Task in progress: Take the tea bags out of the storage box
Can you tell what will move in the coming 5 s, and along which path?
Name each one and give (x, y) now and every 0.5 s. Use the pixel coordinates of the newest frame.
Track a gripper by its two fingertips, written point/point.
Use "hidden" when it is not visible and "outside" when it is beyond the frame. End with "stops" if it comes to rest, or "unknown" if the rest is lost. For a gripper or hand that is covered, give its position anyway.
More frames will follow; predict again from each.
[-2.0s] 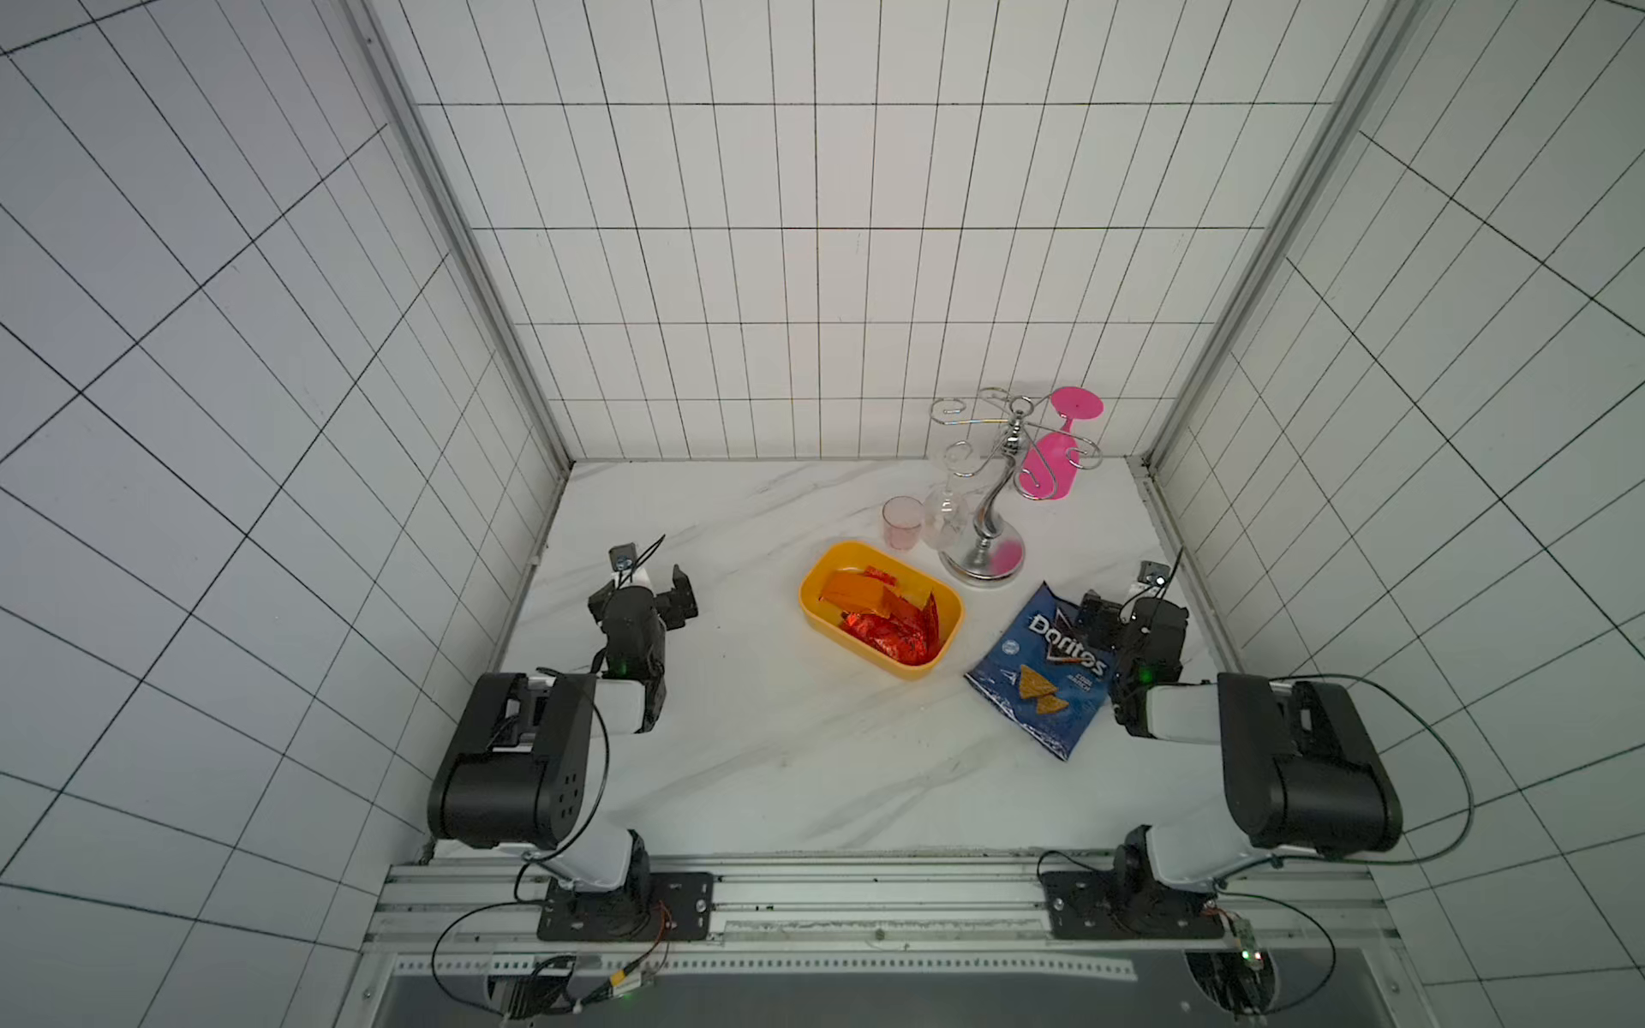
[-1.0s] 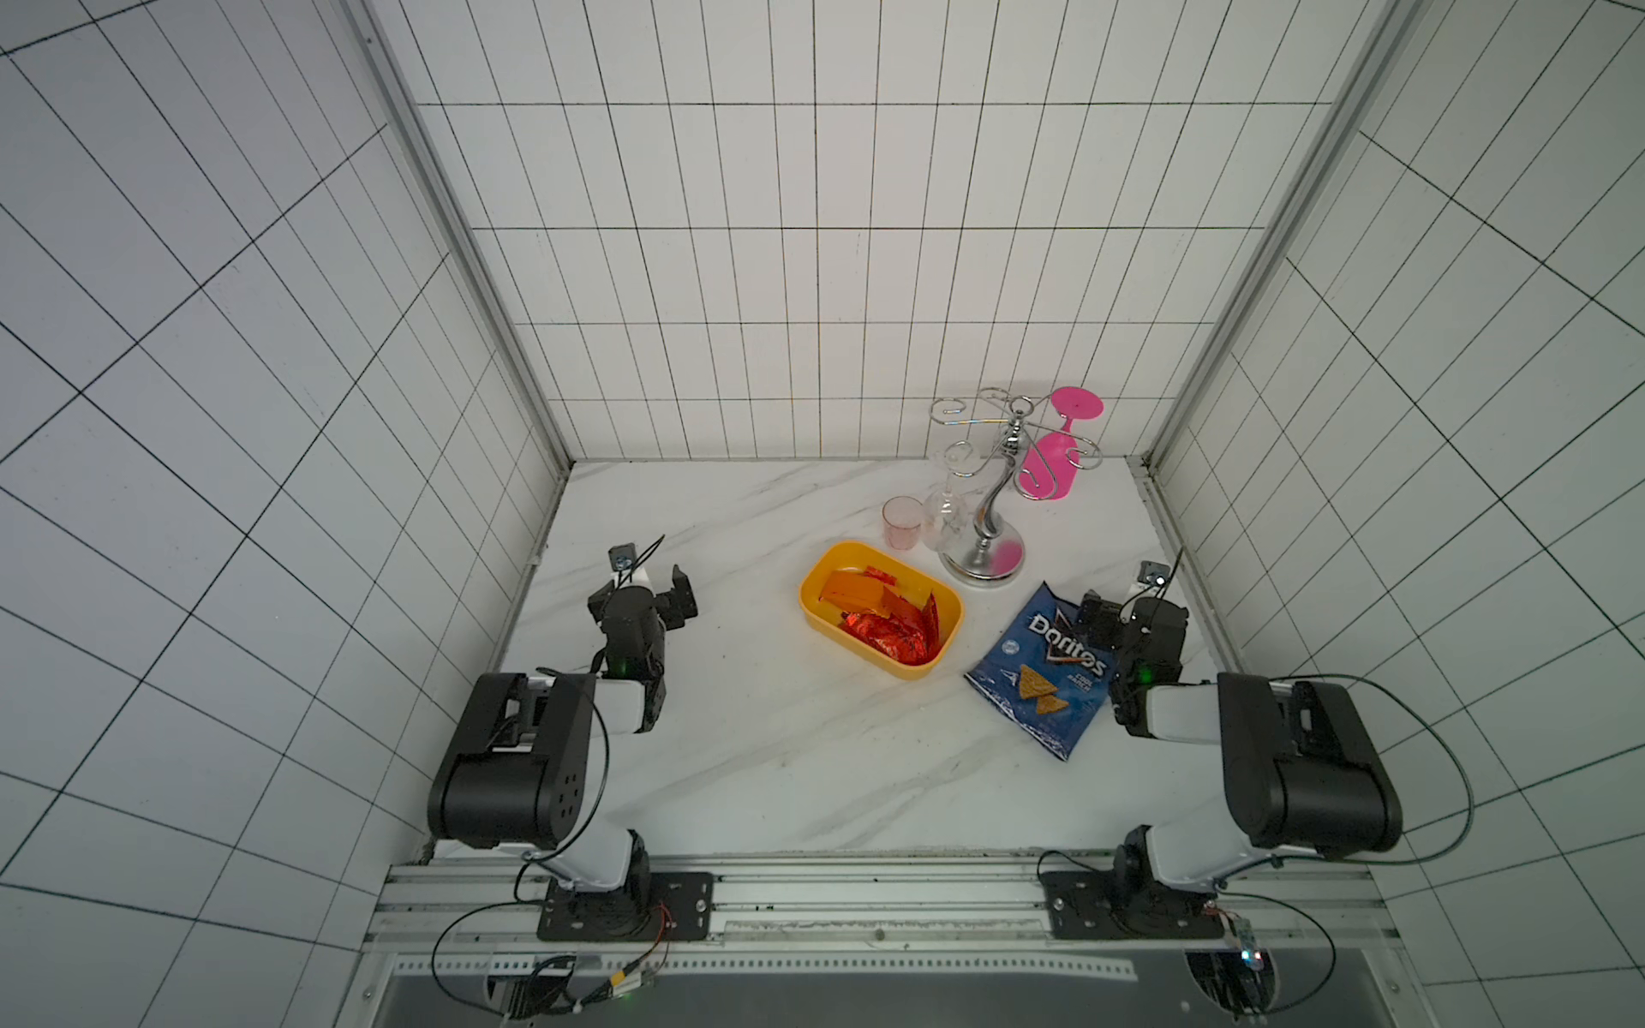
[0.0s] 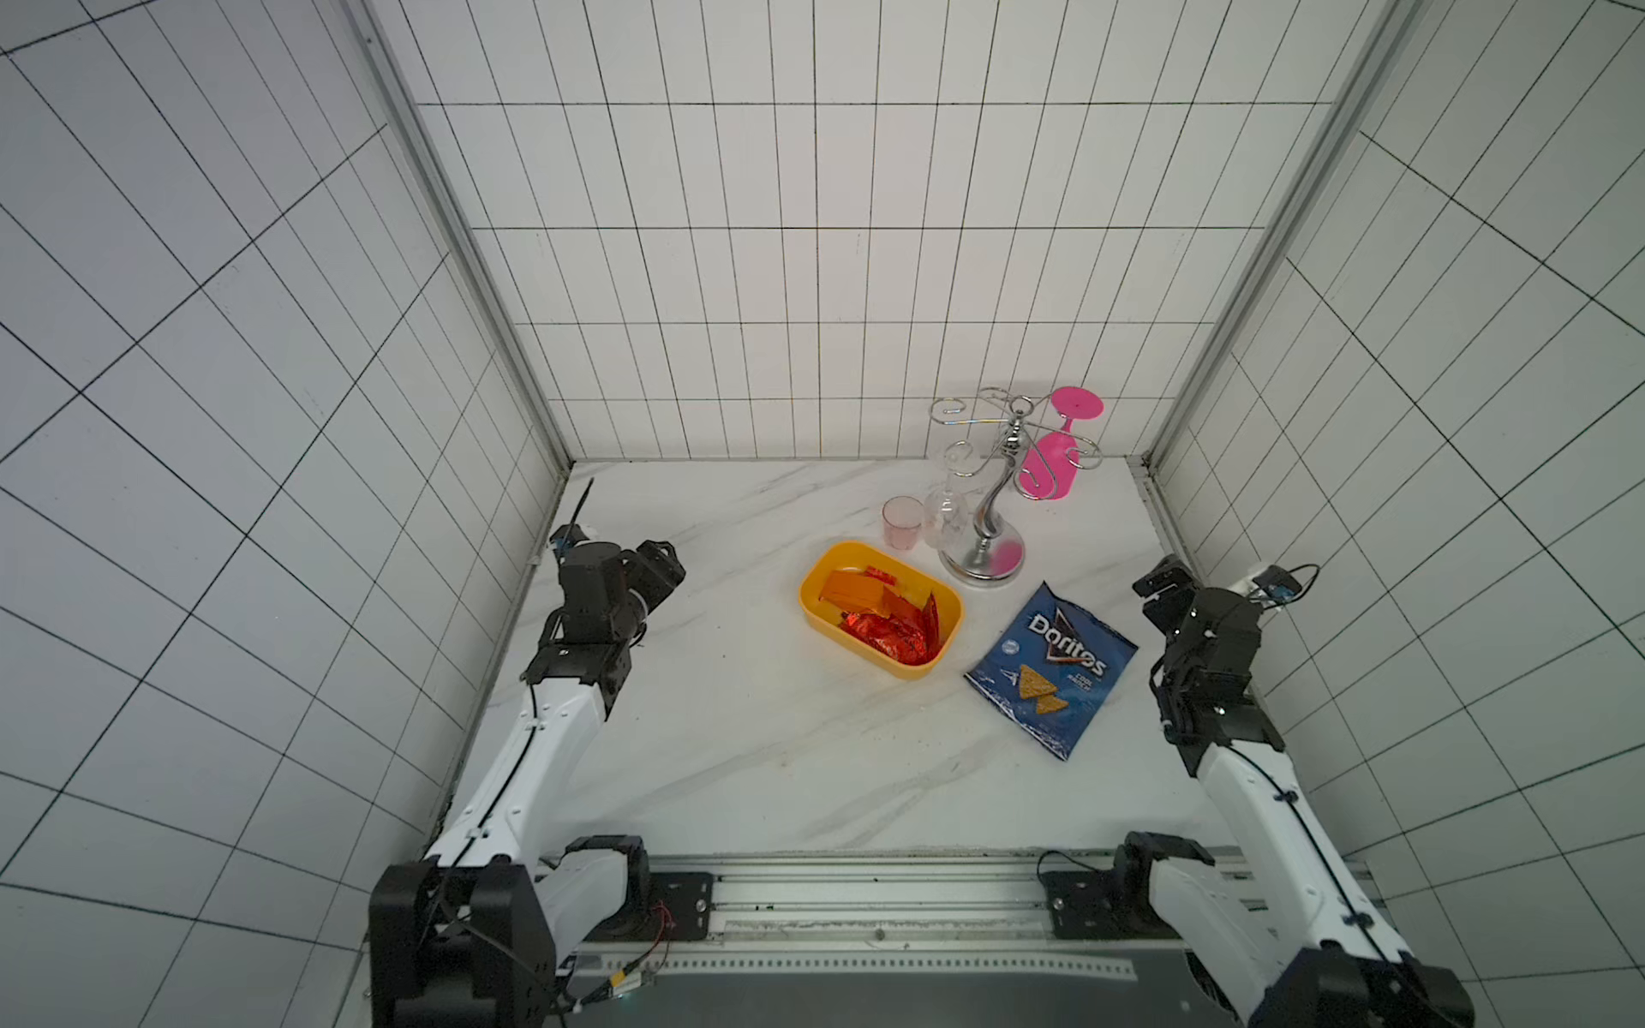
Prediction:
yellow storage box: (882, 609) (882, 609) (882, 609) (837, 623) (780, 643) (759, 648) (752, 646) (745, 643) stops
red tea bag: (928, 622) (928, 622) (928, 622) (887, 632) (831, 645) hidden hidden hidden (805, 583) (869, 612) (840, 599)
red tea bag: (905, 612) (905, 612) (905, 612) (862, 624) (804, 641) (784, 645) stops
orange tea bag: (856, 594) (856, 594) (856, 594) (810, 607) (750, 628) (730, 632) (722, 633) stops
red tea bag: (874, 632) (874, 632) (874, 632) (829, 646) (772, 666) (753, 671) (744, 670) stops
red tea bag: (876, 583) (876, 583) (876, 583) (830, 595) (769, 613) (748, 617) (738, 616) (730, 615) stops
red tea bag: (902, 642) (902, 642) (902, 642) (861, 656) (806, 675) (785, 678) (776, 676) (771, 672) stops
left gripper: (635, 547)/(671, 542) (768, 590)/(782, 607) (809, 586)/(815, 601) (768, 602)/(773, 615) (713, 633)/(720, 646) (696, 642)/(704, 653) (690, 643)/(697, 653) (683, 644)/(689, 654) stops
right gripper: (1134, 586)/(1172, 558) (1084, 599)/(1116, 586) (1060, 618)/(1089, 597) (1026, 624)/(1054, 606) (916, 655)/(936, 640) (803, 662)/(821, 646) (779, 642)/(794, 628) (795, 610)/(807, 601) (812, 578)/(820, 573) (876, 601)/(879, 594) (846, 583)/(848, 576)

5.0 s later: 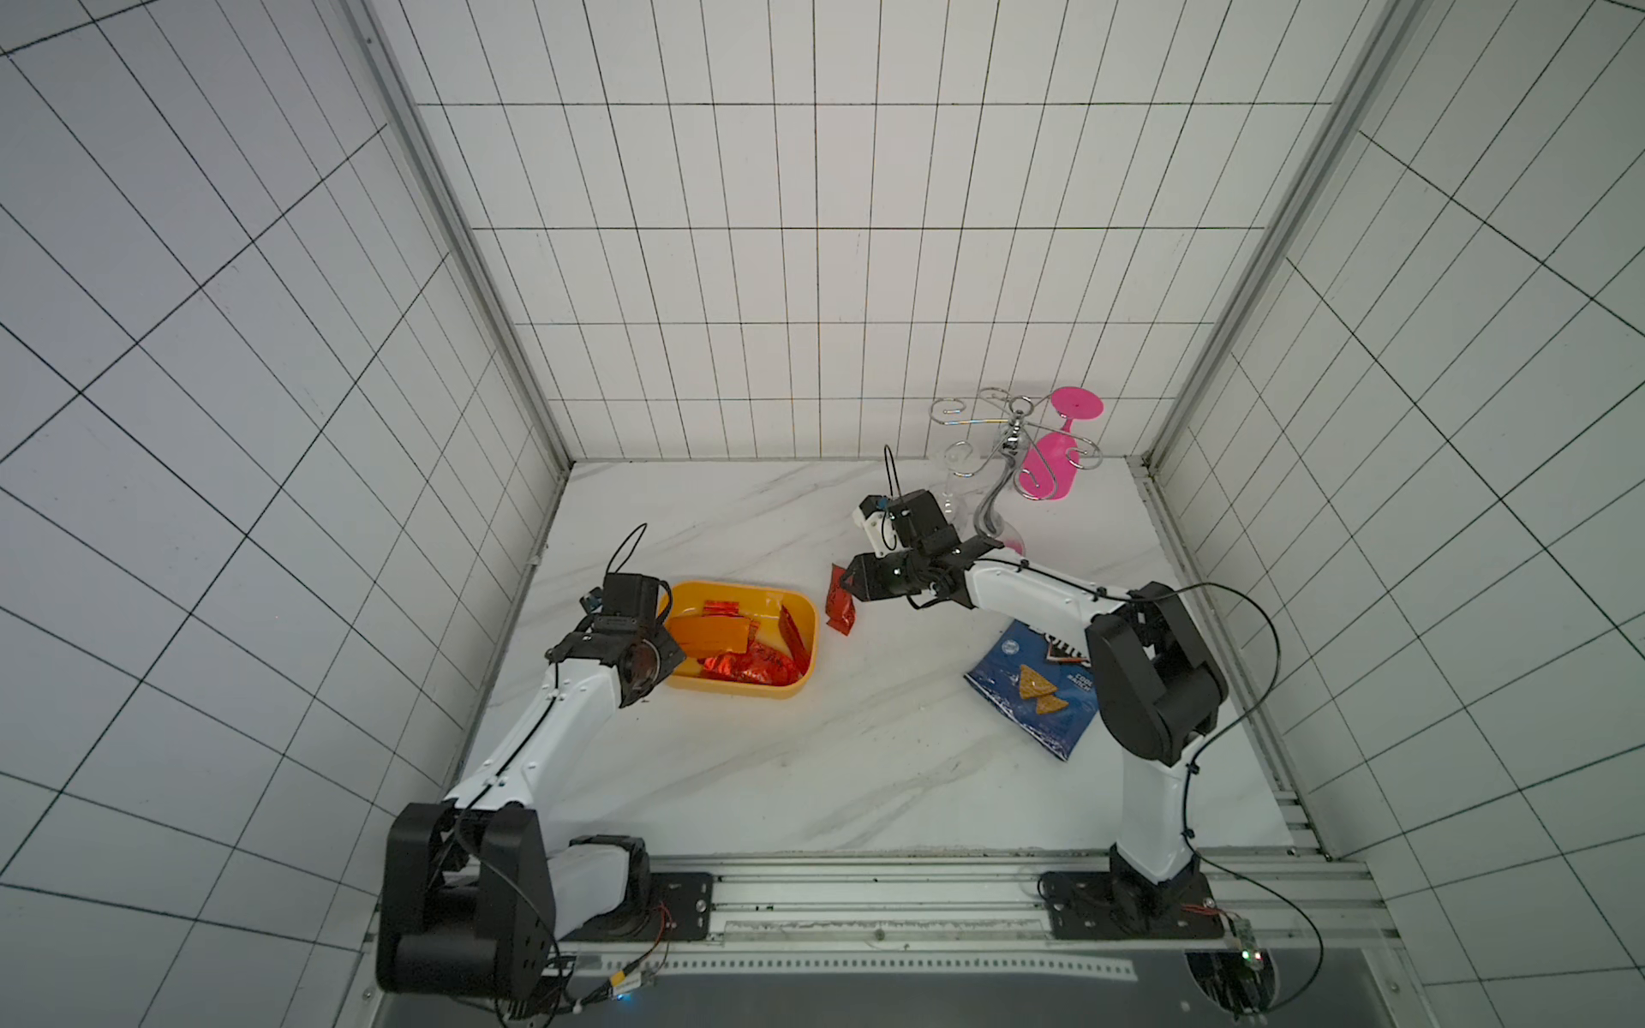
red tea bag: (792, 635) (792, 635) (792, 636) (794, 639) (794, 638) (823, 611) (876, 609) (892, 607) stops
right gripper: (846, 583)/(848, 576) (787, 598)/(800, 582) (771, 622)/(786, 606) (777, 628)/(790, 619) (781, 630)/(788, 624) (813, 596)/(817, 590) (872, 590)/(875, 582) (883, 582)/(886, 569) (829, 595)/(835, 570) (734, 632)/(744, 611) (725, 637)/(735, 620)

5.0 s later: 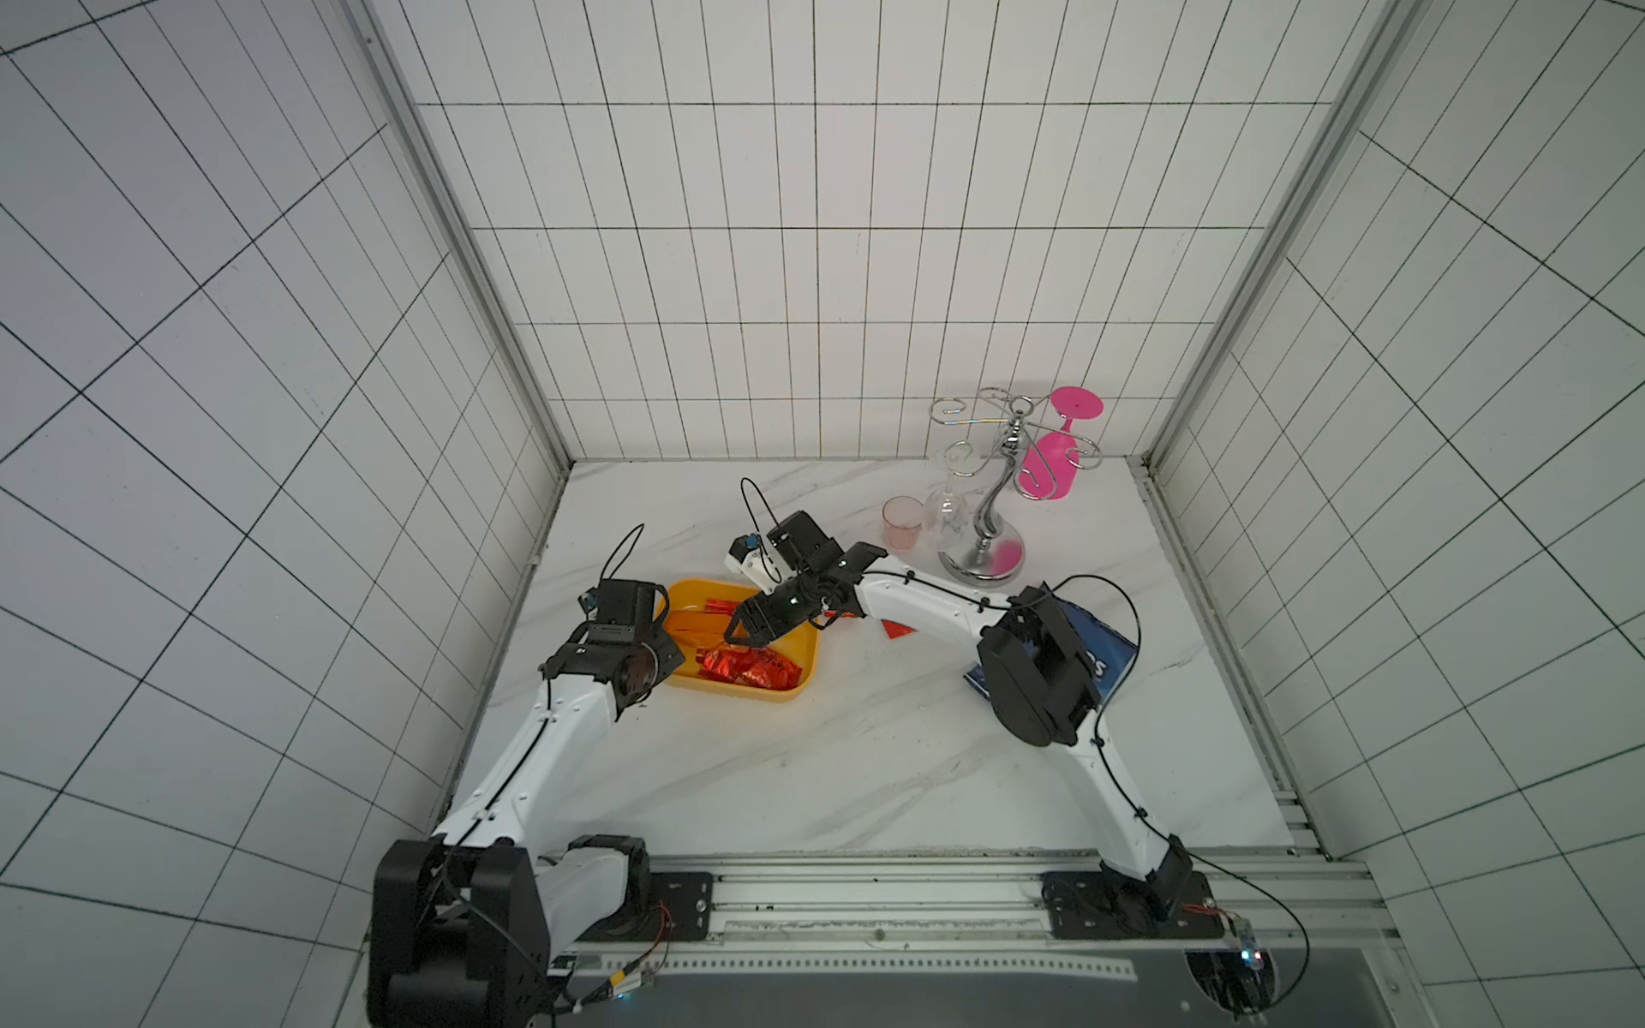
orange tea bag: (709, 630) (710, 633) (711, 642) (723, 625) (794, 569) (918, 583) (977, 587) (967, 598) (964, 611) hidden (964, 612)
right gripper: (725, 637)/(735, 619) (724, 637)/(733, 623) (729, 634)/(732, 626) (745, 616)/(748, 609) (821, 566)/(823, 558) (938, 587)/(941, 580) (997, 594)/(1000, 586) (990, 610)/(993, 603) (990, 619)/(1009, 599) (815, 640)/(830, 619) (761, 637)/(763, 609)

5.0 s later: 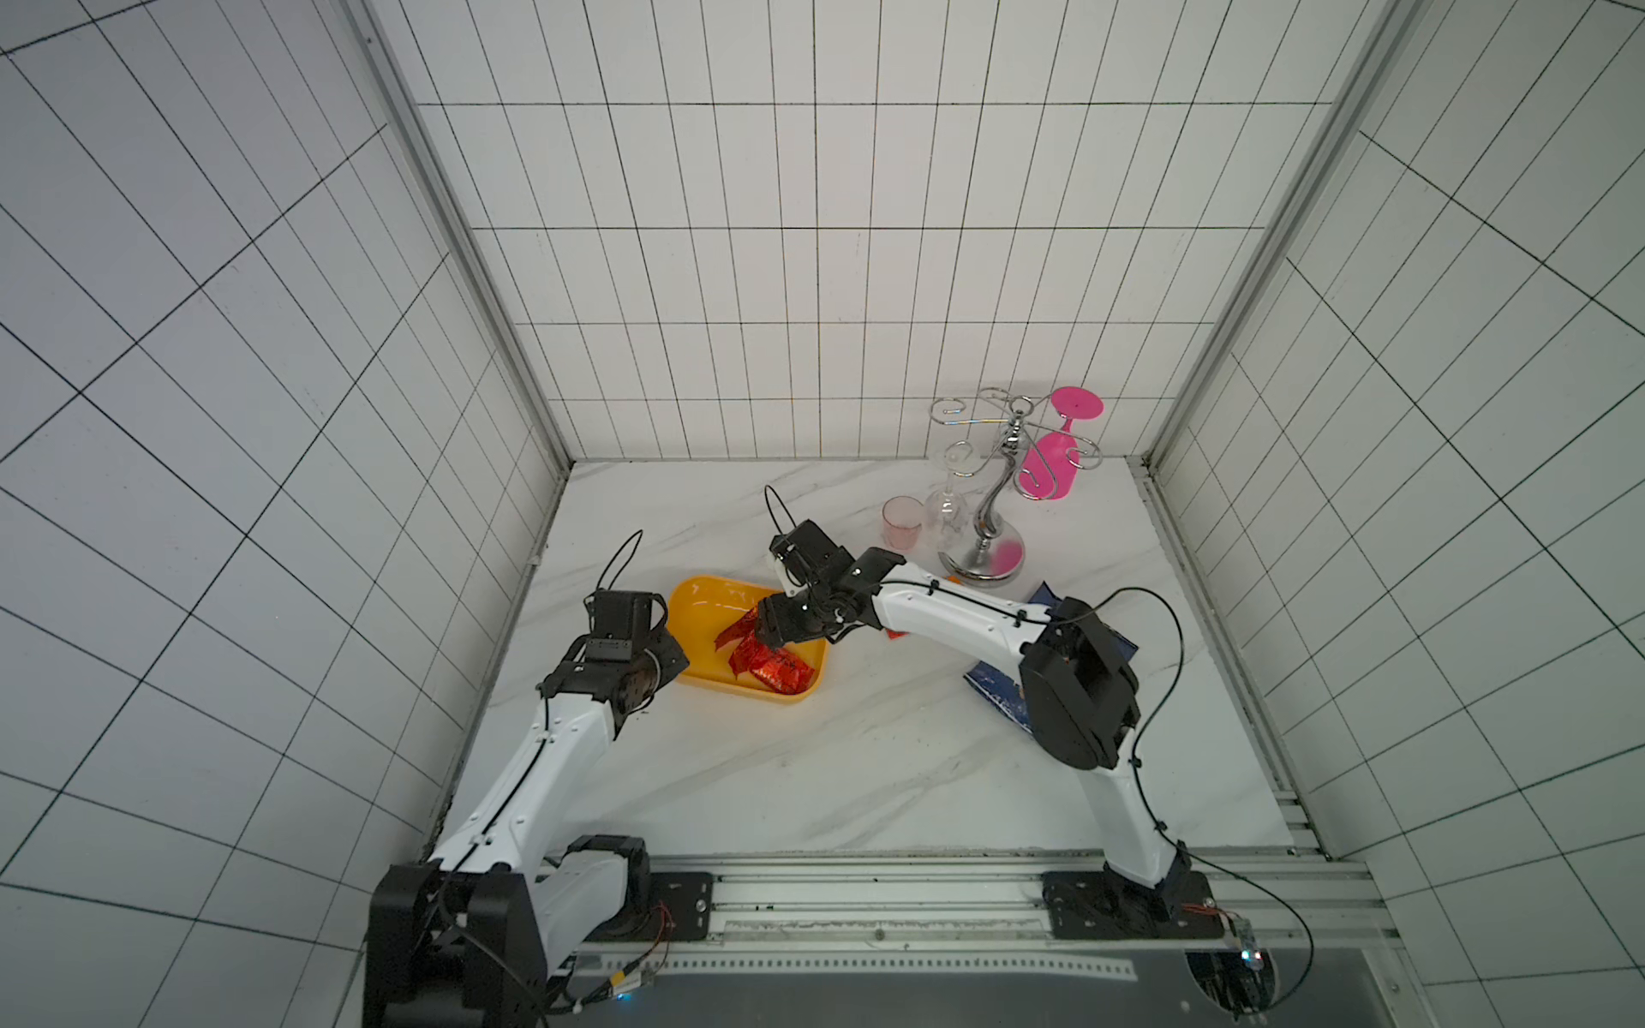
red tea bag: (756, 648) (760, 648) (763, 643) (759, 614) (837, 657) (832, 678) stops
right gripper: (761, 637)/(763, 609) (756, 633)/(756, 612) (758, 627)/(758, 616) (763, 591)/(765, 581) (845, 642)/(847, 634) (839, 665)/(842, 653) (800, 633)/(815, 609) (734, 646)/(743, 618) (713, 621)/(718, 595) (719, 619)/(722, 606) (739, 610)/(742, 601)

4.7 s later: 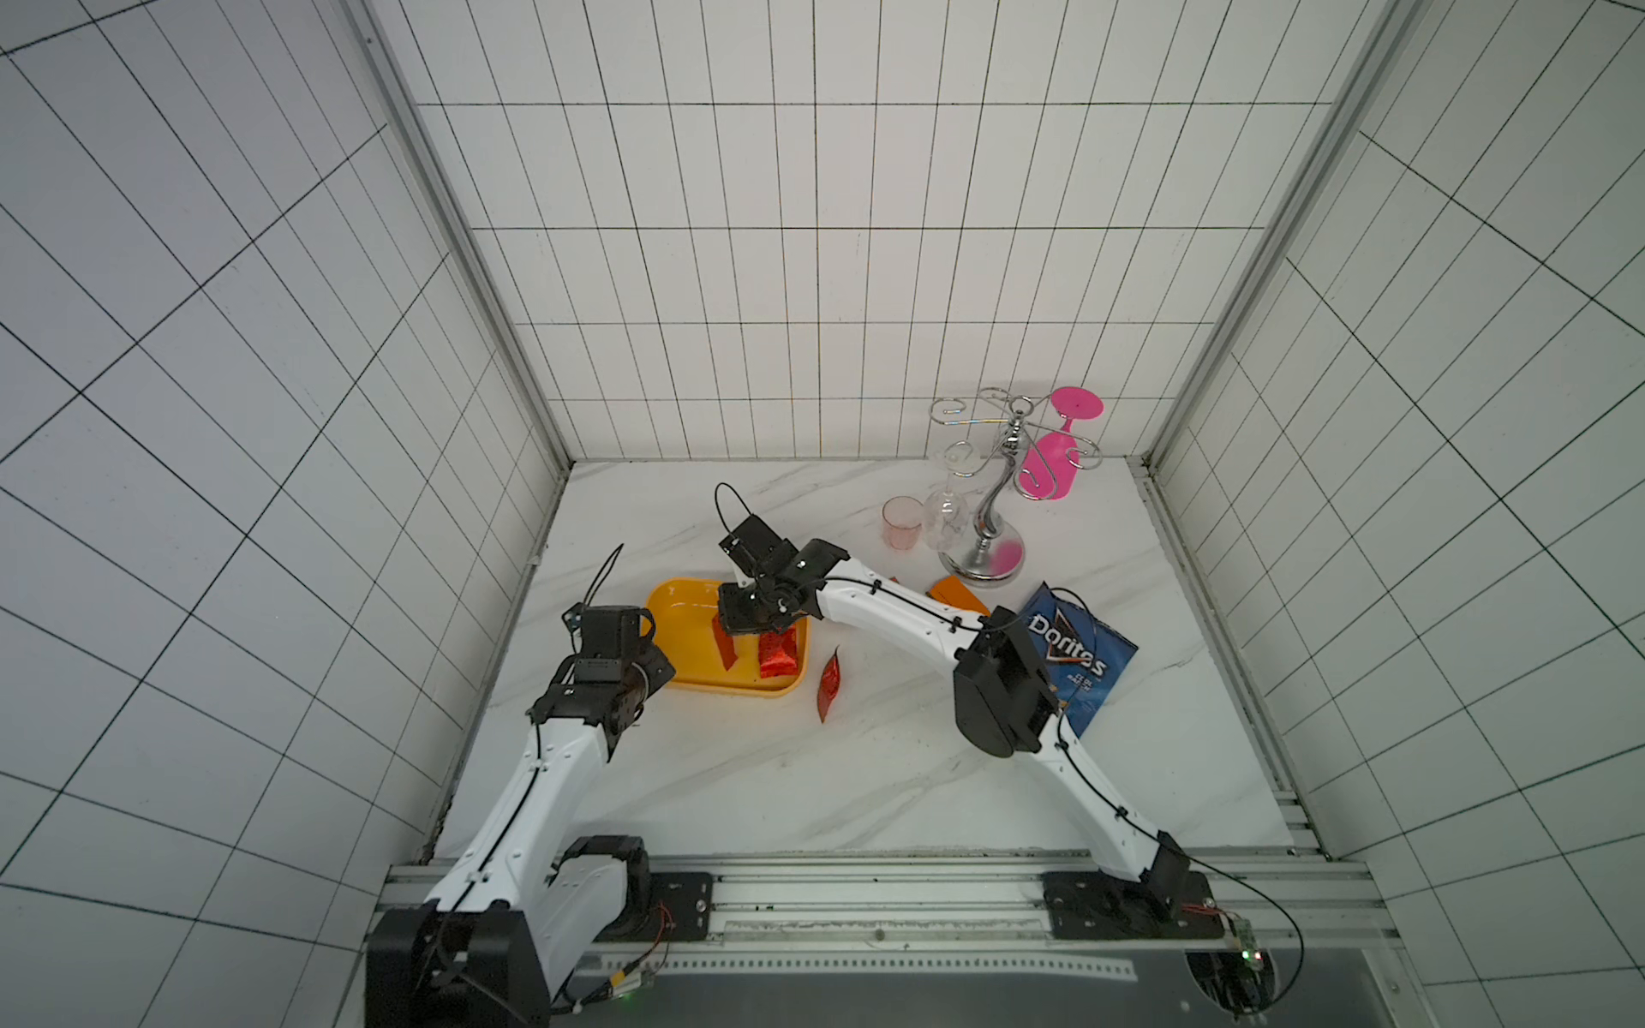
red tea bag: (725, 637) (746, 611) (814, 633) (881, 677) (885, 689) stops
red tea bag: (779, 648) (777, 648) (776, 646) (776, 645) (776, 645) (775, 645) hidden hidden (776, 648) hidden (852, 617)
right gripper: (722, 619)/(725, 612) (750, 604)/(753, 594) (820, 626)/(823, 616) (886, 666)/(890, 656) (892, 668)/(900, 654) (843, 655)/(854, 630) (765, 664)/(767, 634) (764, 670)/(757, 645) (765, 665)/(758, 652) (787, 641)/(783, 631) (856, 636)/(853, 625)

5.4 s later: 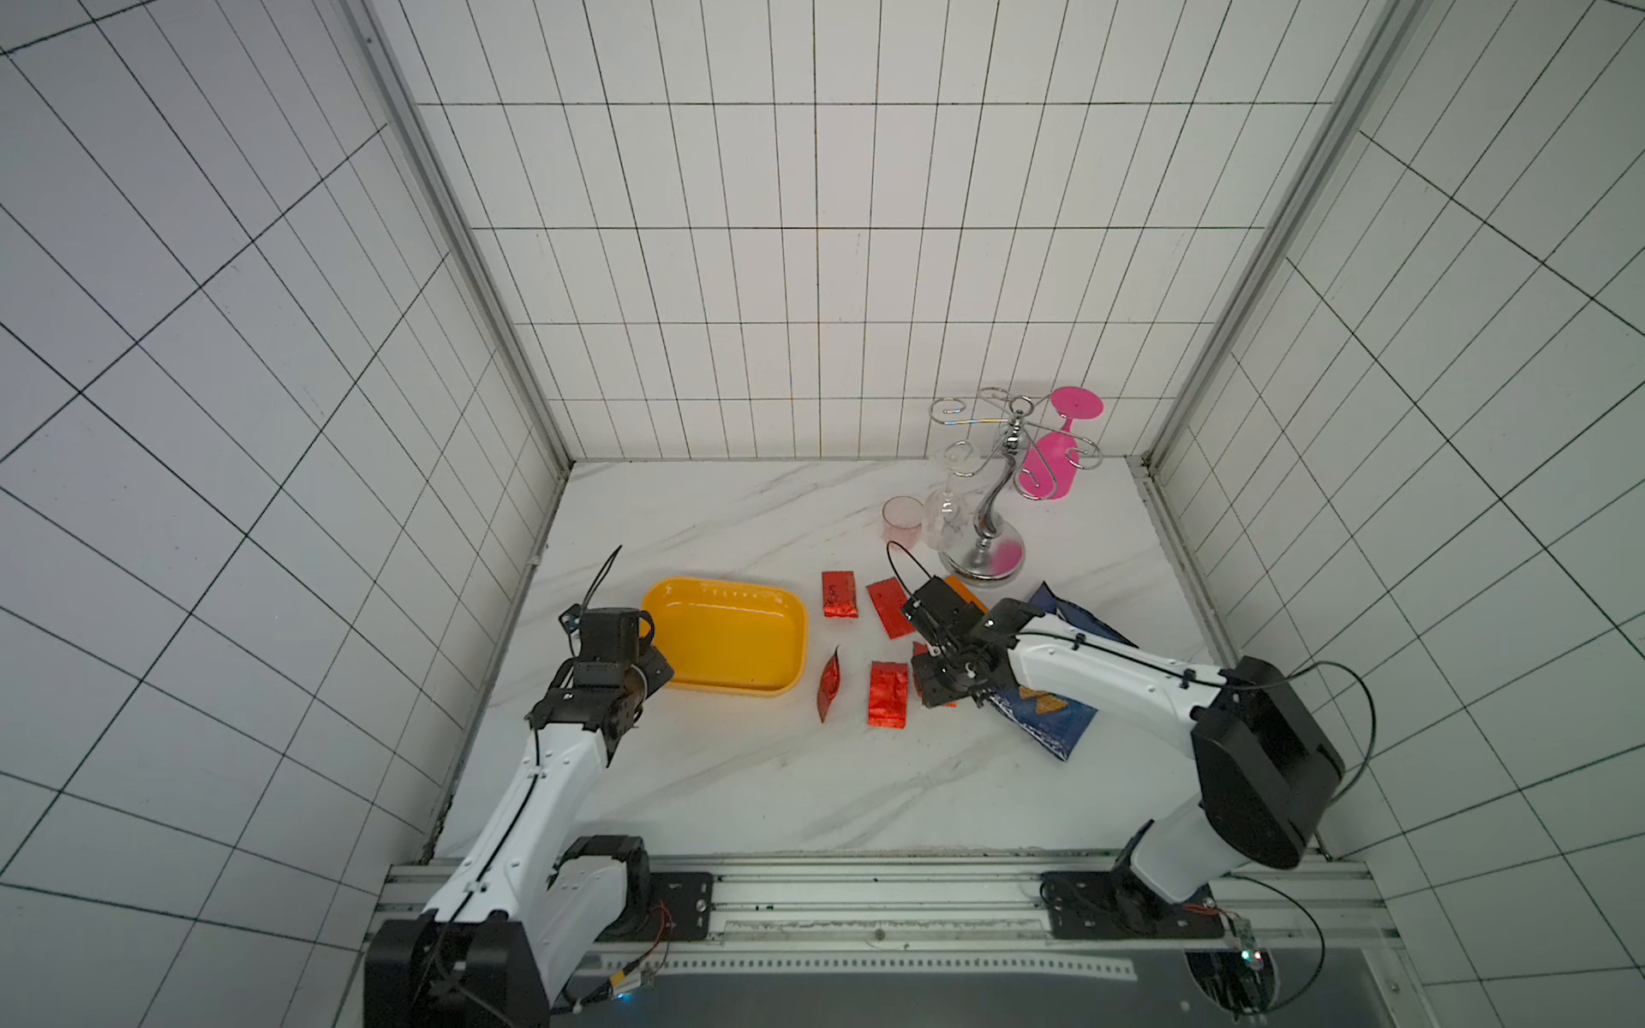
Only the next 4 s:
left gripper: (668, 660)/(673, 671) (668, 660)/(673, 671) (664, 654)/(673, 667) (619, 603)/(660, 626) (575, 593)/(645, 578) (617, 603)/(687, 589) (616, 586)/(687, 573) stops
right gripper: (923, 684)/(920, 673) (940, 700)/(933, 679) (967, 673)/(954, 634) (984, 658)/(977, 614) (1060, 613)/(1099, 595) (1092, 610)/(1167, 622) (1094, 599)/(1157, 602) (1087, 594)/(1146, 594) (1087, 594)/(1146, 594)

